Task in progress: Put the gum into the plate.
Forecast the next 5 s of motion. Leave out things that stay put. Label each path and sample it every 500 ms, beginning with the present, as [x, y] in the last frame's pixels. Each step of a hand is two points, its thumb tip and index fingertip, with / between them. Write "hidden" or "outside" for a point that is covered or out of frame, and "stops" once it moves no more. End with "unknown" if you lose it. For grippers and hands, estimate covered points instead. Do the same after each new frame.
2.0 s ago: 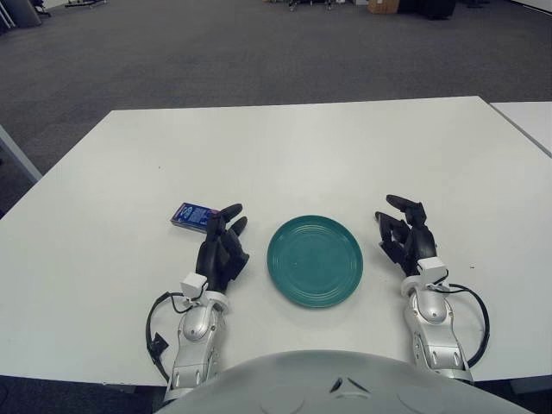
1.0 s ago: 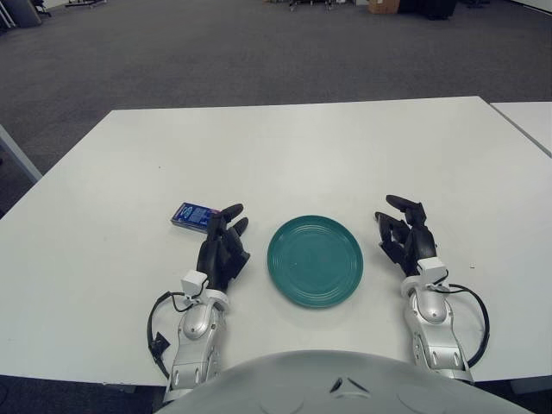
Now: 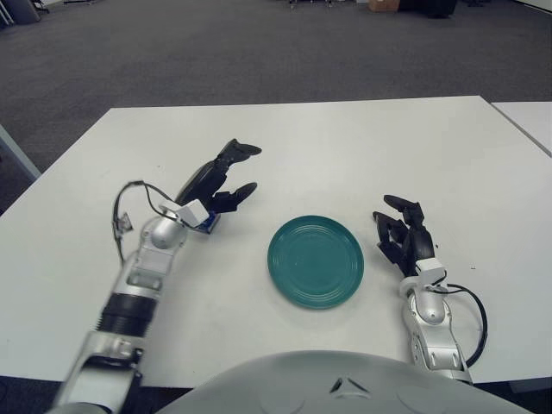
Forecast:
blue gum pack: [195, 217] [195, 217] [195, 217] [195, 217] [195, 218] [195, 219] [194, 219] [194, 218] [191, 213] [183, 216] [204, 216]
left robot hand: [256, 185]/[261, 151] [240, 199]/[253, 160] [222, 206]/[239, 172] [204, 213]/[226, 183] [188, 224]/[211, 196] [180, 234]/[198, 206] [179, 232]/[194, 205] [180, 226]/[190, 204] [175, 223]/[188, 200] [169, 225]/[185, 202] [187, 214]/[204, 193]
right robot hand: [379, 216]/[384, 198] [379, 216]/[385, 198] [381, 218]/[386, 200] [383, 220]/[387, 201] [386, 221]/[390, 202] [389, 222]/[394, 203] [390, 222]/[395, 203] stops

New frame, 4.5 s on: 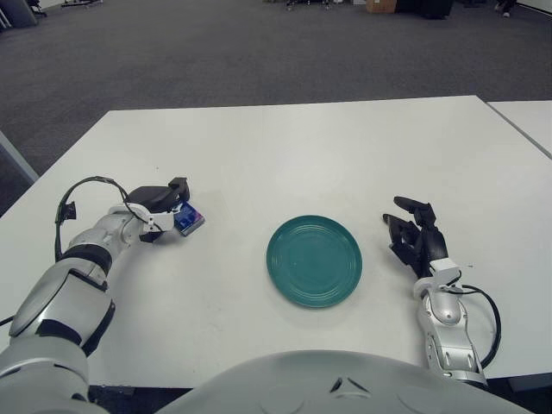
blue gum pack: [183, 216] [204, 216] [225, 217] [247, 218] stops
left robot hand: [169, 225]/[185, 202] [187, 214]/[204, 193] [206, 202]/[223, 185] [224, 191]/[241, 176] [233, 194]/[250, 180] [239, 193]/[253, 180] [251, 203]/[252, 178] [257, 216]/[245, 181] [260, 225]/[242, 190] [260, 232]/[241, 199] [257, 237]/[239, 204]
right robot hand: [391, 218]/[394, 199] [390, 217]/[394, 198] [390, 216]/[394, 198] [390, 216]/[394, 197] [390, 214]/[395, 195] [391, 214]/[395, 195] [391, 214]/[395, 195] [389, 213]/[394, 194] [386, 211]/[391, 192] stops

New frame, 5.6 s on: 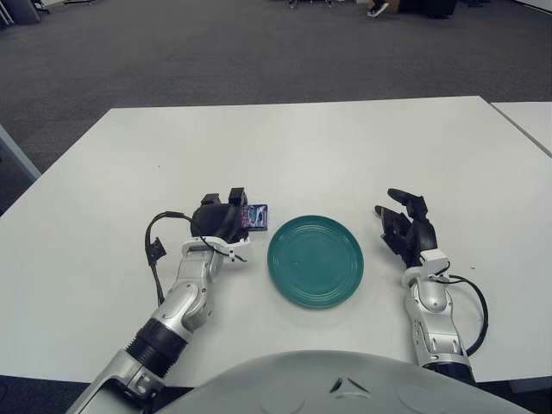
blue gum pack: [245, 217] [243, 216] [245, 216] [262, 207] [279, 198] [296, 205] [315, 226] [326, 243] [331, 253] [333, 260] [324, 257]
left robot hand: [244, 232]/[244, 204] [239, 230]/[246, 199] [241, 229]/[248, 198] [254, 221]/[265, 189] [267, 212]/[282, 179] [280, 219]/[301, 186] [297, 236]/[322, 205] [305, 249]/[335, 222] [311, 259]/[340, 231] [315, 269]/[343, 238] [321, 286]/[353, 236]

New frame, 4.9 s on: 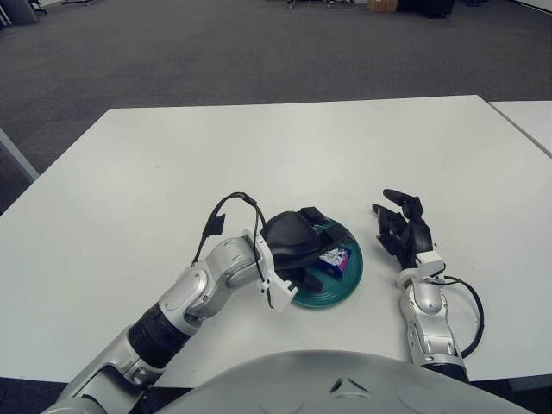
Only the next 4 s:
left robot hand: [321, 288]/[353, 241] [320, 279]/[352, 218] [322, 246]/[336, 183] [293, 215]/[298, 170] [250, 202]/[259, 179] [234, 221]/[244, 197] [235, 229]/[244, 206] stops

